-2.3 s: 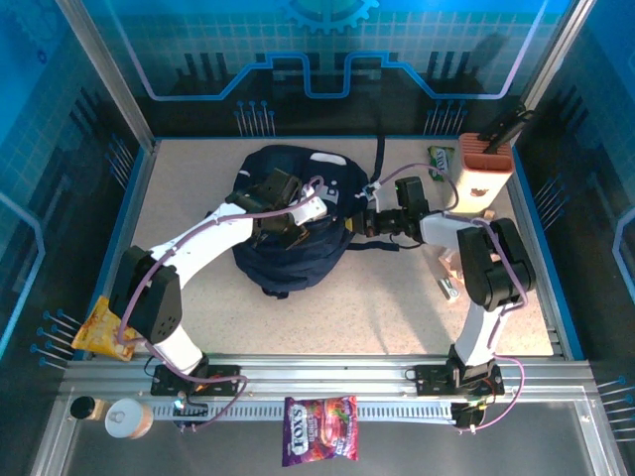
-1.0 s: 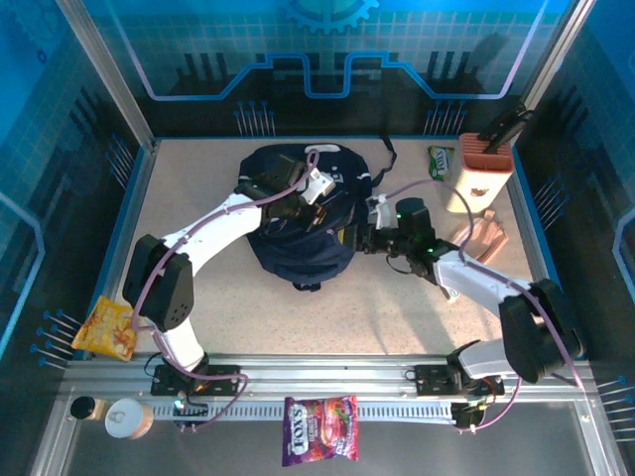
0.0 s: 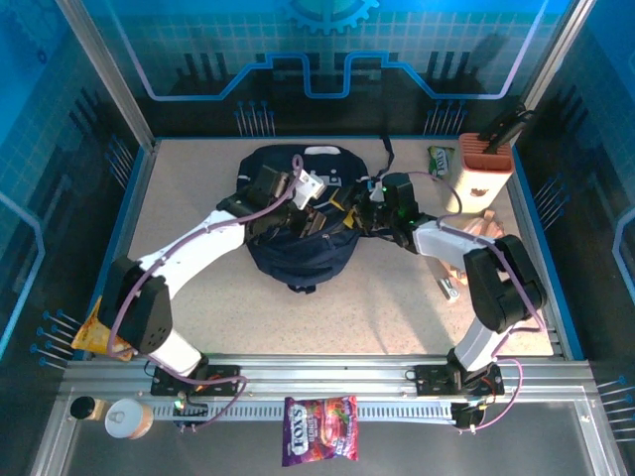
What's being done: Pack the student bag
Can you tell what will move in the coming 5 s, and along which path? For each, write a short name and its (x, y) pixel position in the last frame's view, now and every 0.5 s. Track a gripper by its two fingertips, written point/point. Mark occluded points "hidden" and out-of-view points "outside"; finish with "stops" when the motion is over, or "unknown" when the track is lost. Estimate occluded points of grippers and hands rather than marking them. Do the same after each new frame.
navy blue backpack: (303, 213) (297, 211) (296, 211) (296, 211) (296, 211) (301, 214) (310, 215) (323, 216) (330, 218) stops
robot's left gripper: (313, 212)/(322, 219) (301, 233)/(319, 231) (311, 249)/(325, 244) (311, 245)/(319, 243) (313, 244)/(314, 244) (310, 245)/(310, 245) (296, 245)/(297, 245) (280, 239)/(280, 239) (293, 242)/(294, 242) (302, 247)/(302, 247) (288, 240)/(289, 240)
robot's right gripper: (331, 199)/(338, 213) (323, 208)/(326, 213) (322, 210)/(325, 215) (322, 210)/(325, 215) (319, 209)/(325, 218) (324, 218)/(325, 221) (349, 211)/(350, 214) (360, 213)/(361, 216) (346, 214)/(353, 228) (341, 220)/(346, 231) (346, 217)/(347, 219)

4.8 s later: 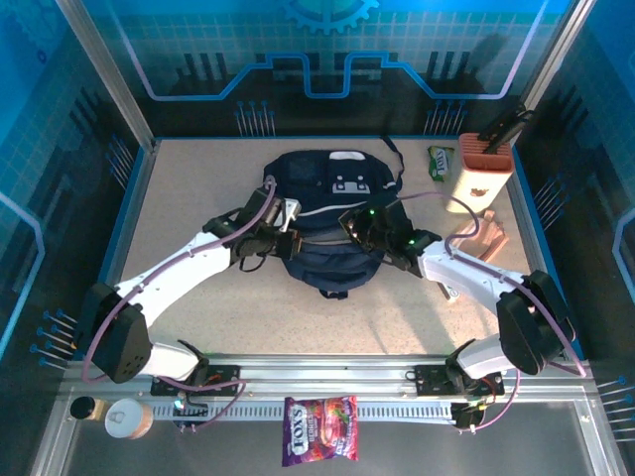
navy blue backpack: (331, 219) (331, 219) (331, 219) (320, 216) (313, 214) stops
pink pencil case: (474, 247) (474, 247) (474, 247) (474, 247) (474, 247) (471, 247) (465, 247) (457, 247) (441, 248) (425, 249) (415, 249)
robot's left gripper: (295, 244)/(296, 244) (280, 231)/(280, 232) (275, 211)/(276, 210) (267, 207)/(268, 207) (219, 199)/(238, 189) (204, 208)/(235, 194) (210, 201)/(240, 189) (212, 201)/(242, 190) stops
robot's right gripper: (344, 220)/(345, 222) (348, 214)/(349, 216) (349, 213)/(350, 215) (340, 212)/(342, 213) (331, 216)/(346, 229) (407, 235)/(435, 248) (423, 242)/(452, 251) (396, 246)/(423, 253) (377, 262)/(402, 268) (402, 276)/(420, 298) (405, 269)/(414, 292)

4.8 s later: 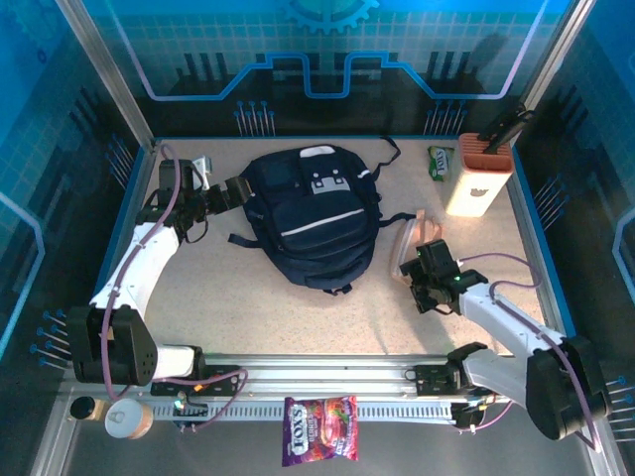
pink pencil case: (416, 250) (414, 247) (410, 243) (412, 218) (414, 202) (416, 203) (410, 219) (372, 223) hidden hidden hidden
robot's left gripper: (216, 200)/(245, 189) (219, 200)/(247, 189) (245, 206)/(274, 202) (306, 212)/(332, 227) (323, 228)/(337, 248) (329, 227)/(332, 230) (325, 192)/(325, 193) (332, 185)/(333, 186) stops
robot's right gripper: (406, 272)/(417, 297) (404, 271)/(409, 283) (410, 270)/(411, 272) (417, 237)/(418, 238) (423, 235)/(424, 236) (423, 236)/(425, 237) (428, 248)/(430, 249) (391, 254)/(392, 254) (363, 230)/(365, 231) (335, 215)/(336, 216) (325, 204)/(331, 213)

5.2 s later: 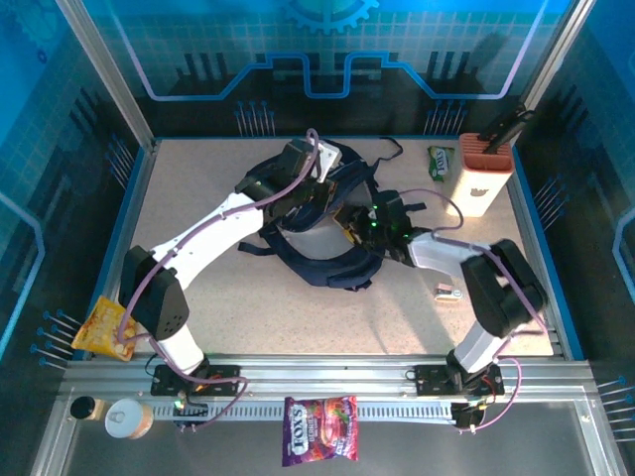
navy blue backpack: (316, 213) (319, 212) (322, 211) (322, 211) (322, 211) (322, 211) (322, 210) (320, 205) (326, 207) stops
robot's left gripper: (331, 185)/(331, 185) (345, 195)/(346, 195) (326, 192)/(345, 191) (260, 216)/(273, 203) (264, 211)/(275, 199) (267, 212)/(277, 200) (275, 208)/(280, 203) (276, 206)/(277, 204) (285, 218)/(286, 217) stops
robot's right gripper: (336, 218)/(344, 230) (380, 223)/(393, 239) (386, 222)/(402, 237) (372, 223)/(389, 236) (357, 227)/(374, 240) (350, 222)/(367, 235) (345, 221)/(361, 232) (349, 195)/(365, 205) (365, 196)/(387, 203) (310, 243)/(324, 246) (294, 236)/(305, 240)

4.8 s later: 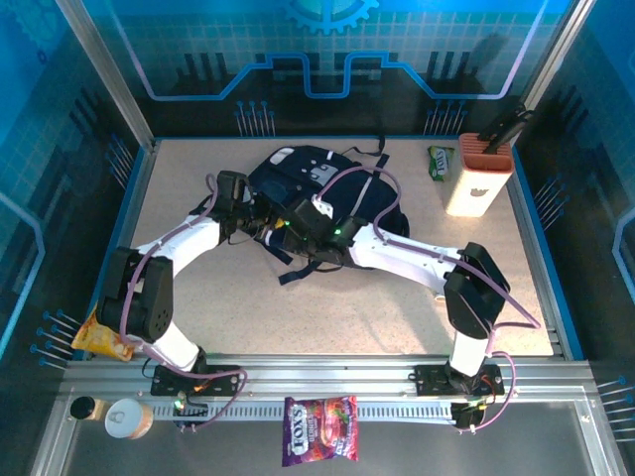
navy blue backpack: (327, 207) (328, 207) (330, 207) (331, 208) (328, 208) (325, 206) (321, 204) (313, 202) (302, 201) (291, 199) (291, 199)
robot's left gripper: (287, 216)/(288, 215) (288, 216)/(289, 215) (290, 216)/(291, 215) (291, 217)/(292, 216) (286, 214)/(287, 213) (282, 213)/(282, 212) (279, 210)/(280, 209) (262, 206)/(268, 193) (254, 224)/(259, 207) (262, 226)/(265, 214) (266, 221)/(267, 216)
robot's right gripper: (293, 240)/(305, 244) (294, 236)/(305, 240) (303, 232)/(310, 235) (312, 236)/(313, 236) (329, 246)/(330, 246) (324, 247)/(328, 247) (338, 246)/(339, 246) (344, 234)/(344, 234) (292, 234)/(292, 234) (283, 238)/(283, 238) (284, 238)/(284, 238)

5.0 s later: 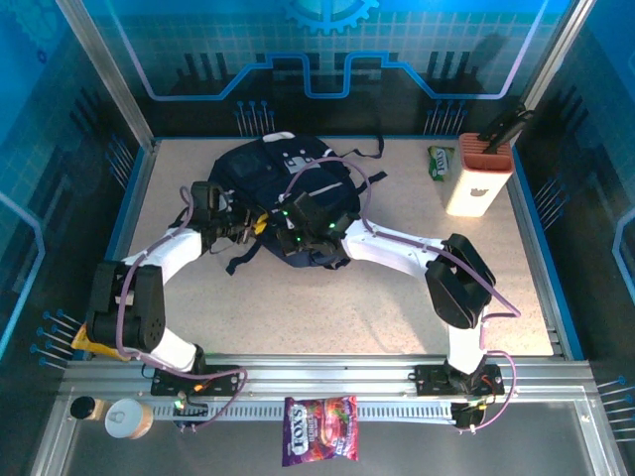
navy blue backpack: (291, 199) (291, 199) (291, 198) (295, 199) (313, 205) (312, 206) (308, 201) stops
robot's left gripper: (266, 221)/(267, 216) (267, 217)/(267, 216) (266, 216)/(266, 215) (268, 216)/(269, 215) (274, 203)/(274, 202) (229, 211)/(235, 194) (253, 232)/(257, 214) (264, 234)/(268, 218) (266, 228)/(269, 219) (274, 222)/(274, 221) (268, 221)/(268, 220)
robot's right gripper: (284, 238)/(284, 238) (314, 237)/(314, 237) (317, 238)/(320, 237) (346, 225)/(347, 224) (341, 236)/(341, 236) (300, 237)/(300, 237) (287, 236)/(288, 236) (286, 237)/(287, 237) (287, 241)/(288, 240) (308, 244)/(309, 244) (334, 242)/(335, 242)

